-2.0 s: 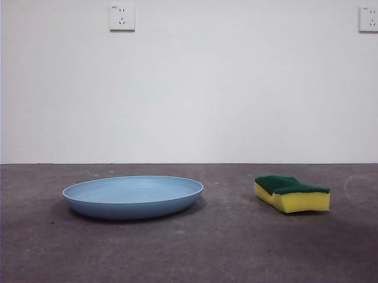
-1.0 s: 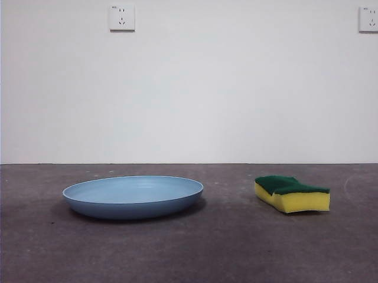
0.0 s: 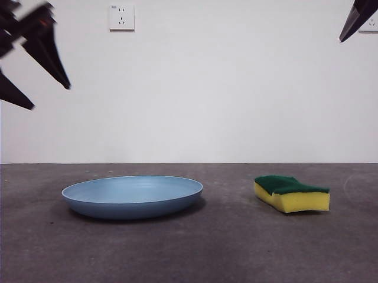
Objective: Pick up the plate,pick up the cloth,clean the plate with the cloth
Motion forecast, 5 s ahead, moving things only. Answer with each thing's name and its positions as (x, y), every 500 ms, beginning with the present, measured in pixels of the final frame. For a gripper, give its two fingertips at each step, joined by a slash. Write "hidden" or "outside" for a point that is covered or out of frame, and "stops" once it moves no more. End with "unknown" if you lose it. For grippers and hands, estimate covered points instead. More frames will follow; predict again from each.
blue plate: (133, 197) (133, 197) (133, 197) (134, 194) (133, 139) (100, 110) (93, 109) (98, 109) (127, 108) (178, 101) (176, 100)
yellow and green sponge: (292, 194) (292, 194) (292, 194) (292, 194) (292, 194) (292, 194) (292, 195) (276, 175) (217, 88) (187, 88) (245, 116)
left gripper: (32, 108)/(68, 88) (66, 184)/(102, 171) (72, 198)/(108, 186) (88, 195)/(93, 194) (87, 126)/(92, 124) (57, 92)/(62, 90) (50, 89)/(55, 87) (56, 90)/(60, 88) (82, 89)/(87, 87) (128, 77)/(132, 75) (126, 76)/(130, 73)
right gripper: (341, 41)/(377, 67) (341, 41)/(377, 67) (341, 41)/(377, 67) (339, 44)/(377, 69) (307, 85)/(355, 109) (268, 160)/(313, 165) (269, 196)/(307, 191) (272, 175)/(279, 171) (216, 85)/(223, 83) (184, 83)/(191, 82) (242, 115)/(250, 113)

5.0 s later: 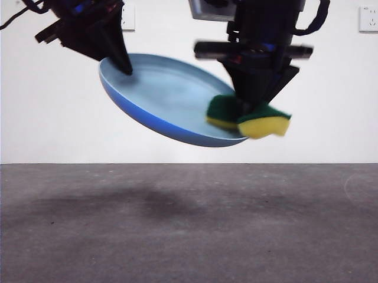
blue plate: (175, 100) (190, 87) (190, 94) (186, 96) (155, 109) (121, 177) (123, 198) stops
yellow and green sponge: (248, 117) (180, 88) (232, 102) (185, 81) (250, 104) (274, 27) (285, 32) (270, 150) (274, 189) (276, 192) (276, 192)
left gripper: (125, 76)/(130, 74) (138, 67)/(143, 65) (134, 72)/(139, 70) (130, 75)/(135, 73) (108, 86)/(113, 84) (76, 157)/(83, 156) (64, 170)/(81, 170) (55, 46)/(76, 40) (48, 14)/(71, 6) (52, 19)/(72, 12) outside
right gripper: (245, 117)/(253, 114) (177, 85)/(185, 85) (227, 104)/(234, 102) (180, 82)/(188, 80) (245, 105)/(254, 102) (267, 27)/(275, 23) (277, 32)/(286, 28) (265, 149)/(274, 146) (245, 196)/(288, 190) (259, 131)/(300, 131) outside

